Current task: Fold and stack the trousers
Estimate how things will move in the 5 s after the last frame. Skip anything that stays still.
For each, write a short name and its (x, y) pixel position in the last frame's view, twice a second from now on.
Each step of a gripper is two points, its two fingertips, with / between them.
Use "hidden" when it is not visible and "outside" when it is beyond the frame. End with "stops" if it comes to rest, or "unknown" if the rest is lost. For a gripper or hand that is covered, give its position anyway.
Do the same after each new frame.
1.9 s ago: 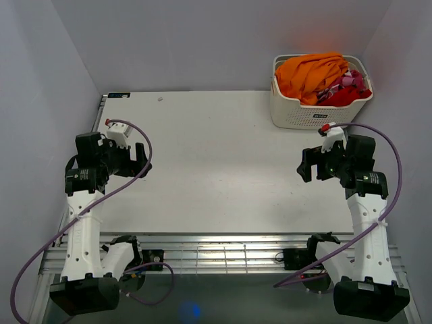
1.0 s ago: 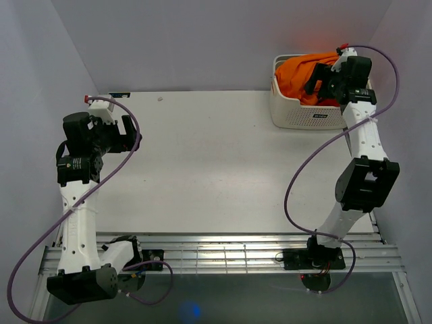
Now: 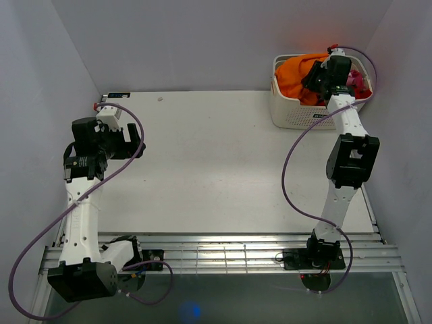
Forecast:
orange trousers: (308, 77) (310, 66) (310, 51) (271, 107) (232, 174) (224, 187) (223, 186) (225, 188) (209, 170) (209, 169) (213, 172)
robot's left gripper: (122, 144)/(144, 145) (124, 144)/(147, 144) (125, 139)/(147, 138) (124, 133)/(147, 135) (129, 141)/(151, 143) (140, 153)/(158, 153) (168, 138)/(183, 140) (204, 145)/(215, 147) (151, 141)/(151, 141) (138, 171)/(156, 171) (133, 160)/(153, 163)
robot's right gripper: (303, 81)/(309, 83) (310, 62)/(313, 63) (335, 17)/(339, 17) (293, 80)/(296, 77) (216, 166)/(217, 163) (219, 166)/(225, 147) (258, 179)/(269, 169) (254, 193)/(262, 184) (255, 165)/(256, 164) (279, 170)/(291, 157) (301, 181)/(317, 172)

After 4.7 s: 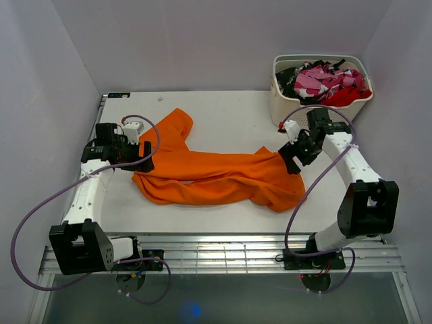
orange trousers: (213, 172) (213, 172) (213, 172) (223, 173) (237, 176) (238, 179) (240, 183) (241, 186) (241, 185) (232, 178) (217, 165)
robot's left gripper: (134, 164)/(153, 167) (133, 149)/(152, 151) (147, 110)/(163, 112) (167, 122)/(174, 123) (114, 145)/(114, 145) (97, 166)/(108, 164) (125, 170)/(131, 172) (140, 170)/(146, 173) (142, 173)/(143, 173) (122, 147)/(122, 147) (100, 128)/(100, 128)
robot's right gripper: (289, 172)/(303, 159) (294, 181)/(309, 175) (285, 146)/(299, 144) (281, 154)/(282, 153) (313, 154)/(313, 154) (321, 164)/(321, 164) (320, 161)/(320, 161) (320, 161)/(320, 161) (320, 160)/(321, 160) (318, 157)/(319, 157) (317, 149)/(318, 149)

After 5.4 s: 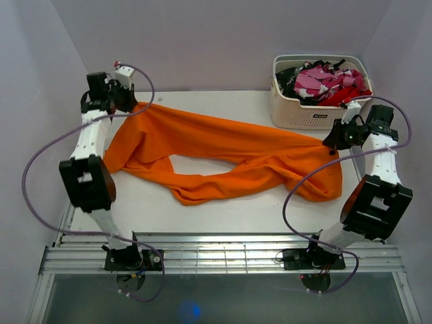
orange trousers: (222, 153) (233, 159) (234, 159) (234, 159) (225, 154) (222, 153) (222, 153) (222, 154) (220, 154) (218, 153) (217, 151)
robot's left gripper: (132, 100)/(135, 101) (91, 131)/(110, 132) (101, 170)/(115, 167) (123, 144)/(131, 143) (91, 88)/(110, 86) (103, 143)/(119, 145) (115, 152)/(124, 164) (129, 166)/(129, 168) (120, 158)/(120, 158) (111, 151)/(111, 151) (90, 166)/(90, 166)
robot's right gripper: (324, 142)/(325, 142) (326, 149)/(345, 143) (315, 177)/(330, 168) (317, 180)/(331, 170) (320, 182)/(332, 174) (325, 185)/(337, 175) (325, 192)/(336, 183) (326, 198)/(336, 188) (328, 208)/(340, 194) (331, 217)/(339, 207) (350, 192)/(350, 191)

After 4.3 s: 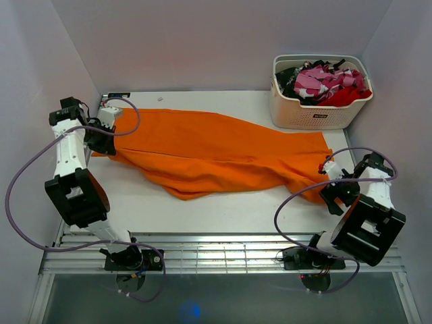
orange trousers: (218, 154) (218, 152) (217, 150) (217, 153) (216, 178) (216, 178) (216, 178) (216, 178) (213, 179) (208, 182) (205, 185)
robot's left gripper: (115, 153)/(115, 153) (98, 160)/(98, 160) (90, 145)/(90, 145) (85, 161)/(86, 161) (85, 182)/(105, 195) (103, 187)/(111, 188) (122, 138)/(130, 140) (129, 146)/(136, 148) (124, 158)/(132, 160) (111, 180)/(123, 184) (112, 158)/(125, 162)
robot's right gripper: (331, 212)/(345, 197) (345, 196)/(345, 195) (349, 178)/(350, 178) (352, 199)/(353, 199) (368, 198)/(383, 180) (334, 191)/(341, 185) (341, 168)/(347, 165) (323, 156)/(324, 156) (328, 153)/(328, 153) (350, 172)/(350, 172) (309, 143)/(314, 142)

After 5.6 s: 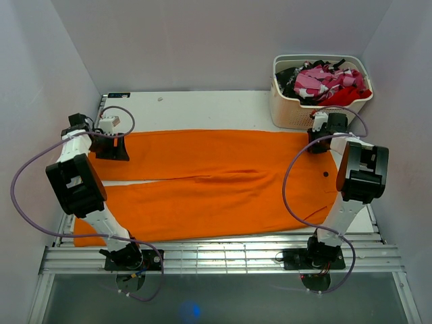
orange trousers: (206, 184) (220, 191) (224, 192) (225, 193) (226, 194) (226, 195) (226, 194) (226, 193) (222, 190) (227, 208) (229, 208)
robot's left gripper: (116, 157)/(129, 159) (121, 168)/(130, 169) (123, 149)/(131, 151) (128, 147)/(136, 149) (123, 169)/(130, 170) (99, 128)/(113, 135) (118, 130)/(127, 138) (125, 135)/(125, 135) (102, 136)/(102, 136) (98, 205)/(98, 205) (106, 199)/(106, 199)
robot's right gripper: (310, 151)/(312, 151) (328, 170)/(330, 169) (328, 161)/(331, 160) (326, 155)/(338, 149) (327, 160)/(329, 158) (329, 164)/(329, 163) (330, 163)/(330, 162) (332, 157)/(332, 157) (344, 150)/(344, 150) (345, 207)/(345, 207) (337, 207)/(338, 206)

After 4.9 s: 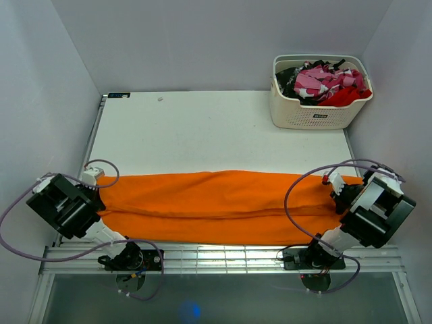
orange trousers: (229, 209) (229, 202) (228, 195) stops
robot's left gripper: (105, 206)/(105, 206) (102, 168)/(102, 168) (93, 175)/(93, 175) (85, 184)/(100, 193) (91, 166)/(102, 176) (143, 173)/(149, 183) (162, 187)/(167, 198) (184, 193)/(186, 204) (207, 203)/(208, 212) (213, 211)/(213, 211) (219, 198)/(220, 206)
robot's right gripper: (338, 212)/(338, 211) (338, 178)/(338, 178) (343, 193)/(343, 193) (346, 211)/(354, 196) (350, 188)/(357, 177) (336, 200)/(343, 190) (344, 219)/(345, 216) (349, 206)/(352, 195) (344, 210)/(346, 204) (347, 212)/(347, 212) (348, 210)/(348, 210)

